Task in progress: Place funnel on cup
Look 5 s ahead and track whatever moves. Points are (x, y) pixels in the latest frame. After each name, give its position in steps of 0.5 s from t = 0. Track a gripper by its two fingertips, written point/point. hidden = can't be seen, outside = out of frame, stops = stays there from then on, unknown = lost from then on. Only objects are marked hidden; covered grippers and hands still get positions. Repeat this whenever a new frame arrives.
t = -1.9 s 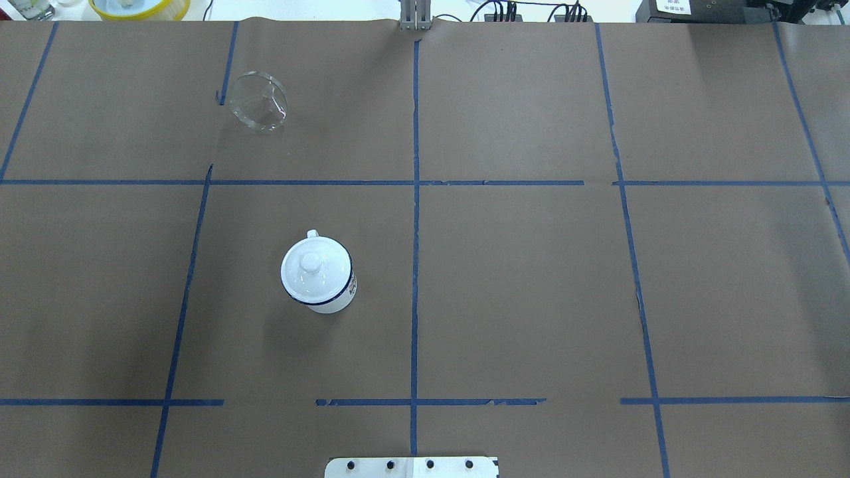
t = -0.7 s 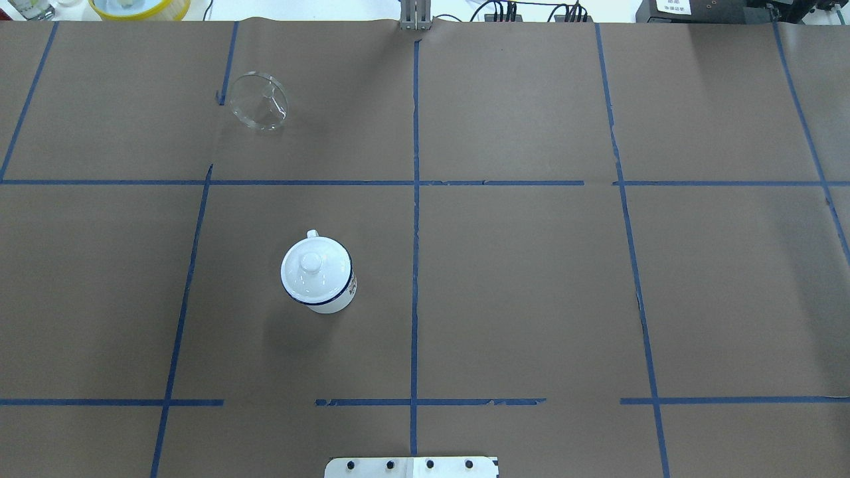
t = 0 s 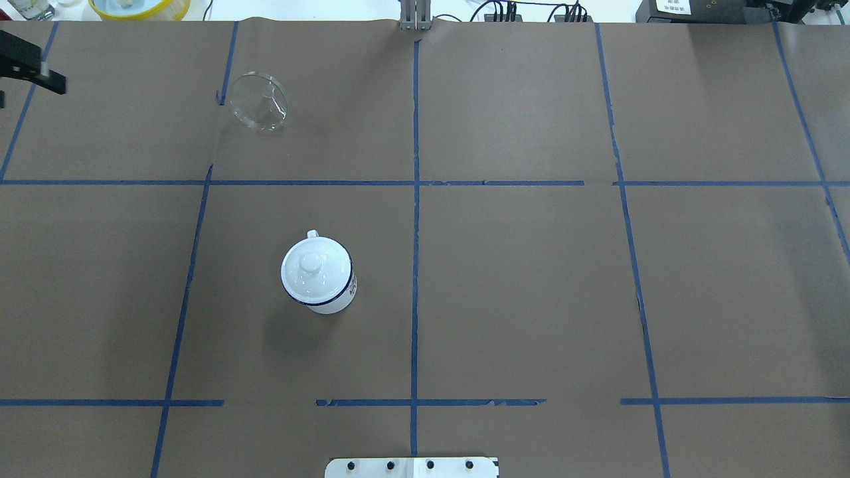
white lid with knob: (316, 270) (316, 270) (316, 270) (316, 270) (316, 270) (316, 270) (316, 270) (312, 268) (298, 263) (265, 269) (200, 292)
robot's left gripper: (4, 100)/(61, 88) (172, 153)/(235, 136) (264, 219)/(323, 204) (283, 247)/(340, 233) (280, 251)/(336, 238) (283, 258)/(337, 246) (291, 264)/(337, 254) (298, 265)/(333, 258) (302, 262)/(323, 257) (231, 259)/(256, 256) (179, 287)/(200, 286)

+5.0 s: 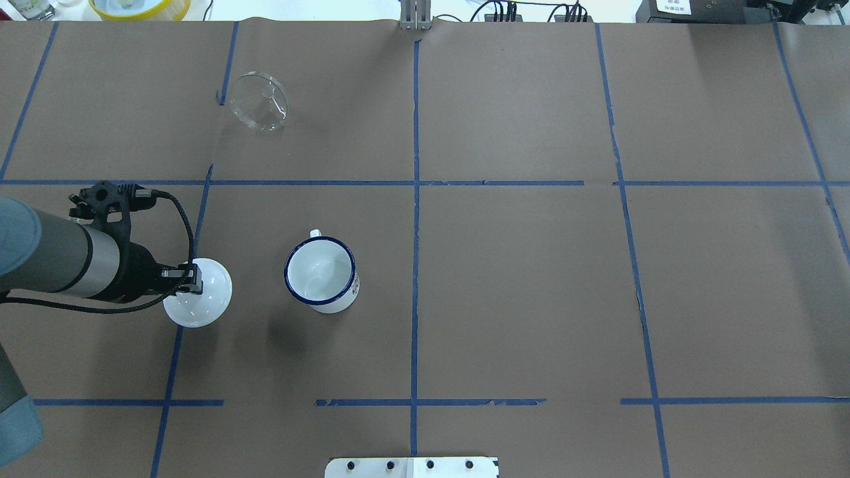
white lid with knob: (198, 292) (203, 299) (207, 306) stops
robot's left gripper: (179, 287)/(200, 286) (189, 302)/(209, 301) (194, 305)/(213, 304) (197, 305)/(218, 304) (182, 295)/(232, 291) (164, 223)/(212, 199) (215, 165)/(239, 116) (255, 133)/(258, 81) (248, 111)/(247, 62) (249, 101)/(247, 53) (253, 96)/(252, 56)

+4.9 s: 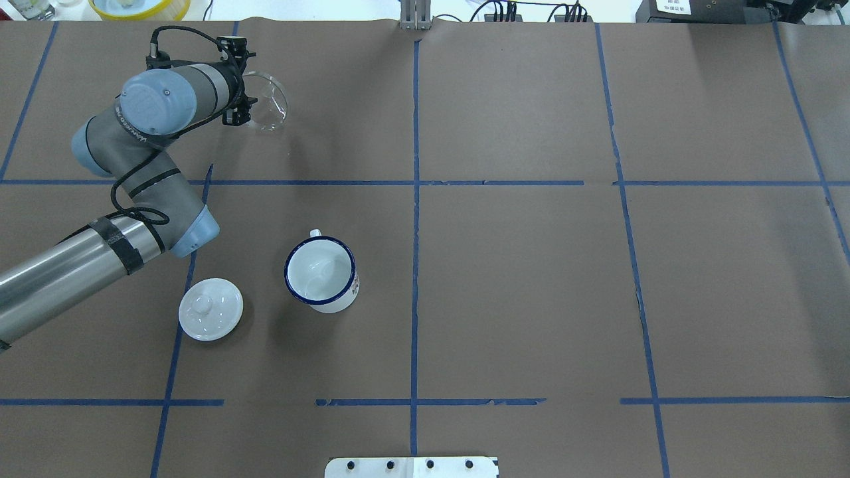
clear glass funnel: (258, 102) (260, 101) (263, 82) (263, 58) (262, 75) (262, 115) (295, 204) (312, 249) (319, 268) stops
robot's left gripper: (252, 99)/(250, 55) (259, 77)/(259, 68) (262, 56)/(262, 54) (265, 13)/(265, 10) (268, 27)/(269, 24) (292, 79)/(294, 76) (328, 177)/(330, 175) (339, 233)/(341, 232) (348, 255)/(350, 254) stops

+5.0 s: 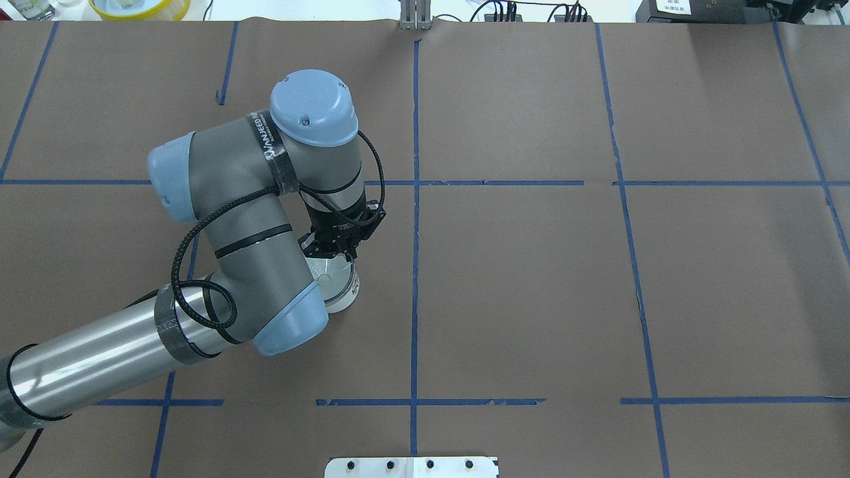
robot's left gripper: (348, 256)/(350, 255) (345, 249)/(347, 248) (344, 248)/(346, 247) (344, 248)/(348, 246) (316, 237)/(352, 219) (167, 175)/(231, 161) outside/(23, 132) outside outside outside outside

